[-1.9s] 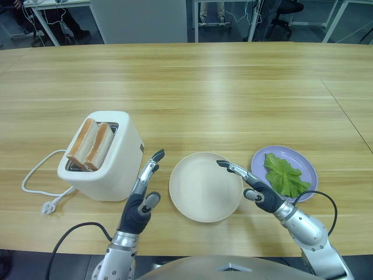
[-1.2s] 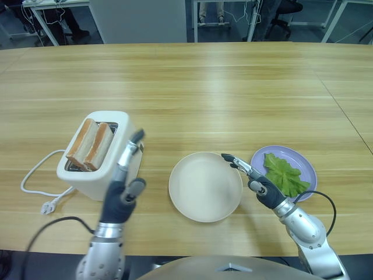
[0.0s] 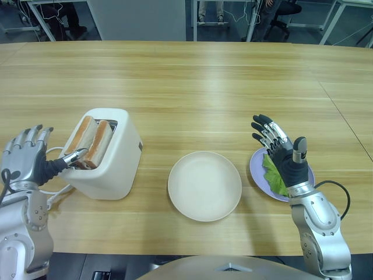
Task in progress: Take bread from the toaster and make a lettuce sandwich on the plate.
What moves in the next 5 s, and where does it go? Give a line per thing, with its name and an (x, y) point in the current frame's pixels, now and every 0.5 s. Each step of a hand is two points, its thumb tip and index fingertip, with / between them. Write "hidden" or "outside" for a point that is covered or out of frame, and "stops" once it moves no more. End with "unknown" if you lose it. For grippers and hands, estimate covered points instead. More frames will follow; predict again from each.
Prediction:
white bread slice: (85, 146) (83, 143) (81, 137) (75, 130) (72, 102) (149, 117) (204, 163) (203, 186) (200, 190) stops
green lettuce leaf: (285, 176) (285, 176) (285, 176) (285, 176) (286, 176) (287, 175) (287, 176) (293, 179) (286, 168) (249, 169) (210, 181)
beige plate: (206, 187) (206, 187) (206, 187) (206, 187) (206, 187) (206, 187) (206, 186) (205, 185) (200, 186) (197, 186) (196, 186)
purple plate: (284, 174) (284, 174) (284, 174) (284, 174) (284, 174) (285, 173) (287, 173) (291, 178) (293, 180) (293, 179) (290, 178)
left robot hand: (87, 150)/(52, 128) (83, 154)/(65, 142) (78, 144)/(62, 133) (69, 131)/(49, 121) (57, 89)/(24, 77) (135, 98)/(109, 87) (199, 147)/(186, 139) (203, 171)/(195, 162) (213, 175)/(205, 148) (199, 158)/(185, 117) (139, 143)/(109, 101)
right robot hand: (302, 138)/(259, 115) (304, 138)/(259, 116) (301, 140)/(258, 117) (292, 142)/(255, 119) (286, 151)/(276, 125) (282, 173)/(288, 145) (281, 184)/(285, 162) (288, 182)/(287, 167) (287, 170)/(285, 156) (253, 168)/(250, 155) (213, 181)/(208, 168)

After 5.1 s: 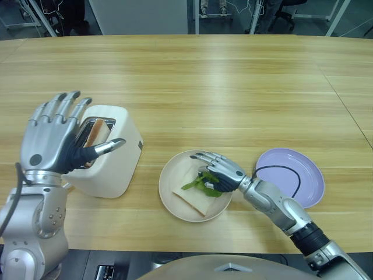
white bread slice: (198, 190) (196, 189) (196, 189) (196, 189) (196, 189) (196, 189) (196, 189) (196, 189) (193, 189) (187, 192) (189, 192)
white bread slice: (97, 147) (97, 147) (97, 147) (99, 140) (95, 122) (98, 92) (170, 144) (202, 171) (195, 177) (186, 182) (189, 183)
green lettuce leaf: (203, 184) (194, 185) (190, 181) (190, 181) (190, 181) (190, 181) (190, 181) (190, 182) (188, 183) (182, 187) (182, 188)
beige plate: (196, 185) (196, 185) (196, 185) (196, 185) (196, 185) (196, 185) (196, 185) (196, 185) (194, 185) (188, 189) (190, 188)
left robot hand: (125, 141)/(91, 99) (110, 148)/(75, 116) (113, 152)/(81, 128) (116, 142)/(93, 120) (98, 122)/(85, 108) (92, 89)/(73, 73) (164, 135)/(152, 126) (197, 160)/(189, 153) (192, 167)/(184, 160) (183, 177)/(173, 167) (178, 153)/(157, 117)
right robot hand: (205, 184)/(199, 171) (194, 185)/(188, 173) (192, 198)/(183, 165) (202, 206)/(193, 165) (212, 206)/(206, 163) (230, 202)/(223, 154) (236, 225)/(219, 169) (232, 236)/(210, 182) (217, 230)/(197, 189) (206, 229)/(186, 192) (211, 228)/(191, 192)

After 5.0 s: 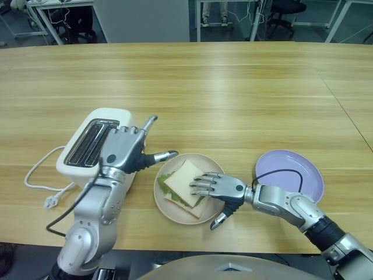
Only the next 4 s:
white bread slice: (189, 192) (194, 187) (199, 182) (203, 176) (195, 156) (190, 132) (191, 129) (184, 130) (184, 130)
white bread slice: (189, 183) (194, 178) (199, 173) (203, 167) (196, 148) (190, 125) (190, 121) (183, 123) (184, 123)
green lettuce leaf: (182, 188) (187, 183) (192, 178) (195, 172) (188, 152) (183, 128) (183, 125) (176, 127) (177, 127)
beige plate: (190, 188) (195, 183) (200, 178) (203, 173) (195, 154) (189, 130) (189, 126) (182, 128) (183, 128)
purple plate: (290, 177) (290, 177) (290, 177) (290, 177) (290, 177) (291, 176) (292, 176) (283, 171) (284, 173)
left robot hand: (178, 153)/(157, 117) (179, 178)/(168, 149) (181, 203)/(180, 181) (184, 221)/(190, 206) (187, 194)/(191, 183) (186, 165)/(189, 156) (175, 174)/(182, 157) (105, 171)/(141, 122) (59, 188)/(112, 128)
right robot hand: (211, 228)/(191, 192) (216, 234)/(202, 209) (221, 239)/(212, 225) (223, 237)/(218, 232) (213, 196)/(209, 191) (216, 168)/(212, 162) (244, 161)/(229, 152) (319, 133)/(256, 108) (336, 132)/(262, 104)

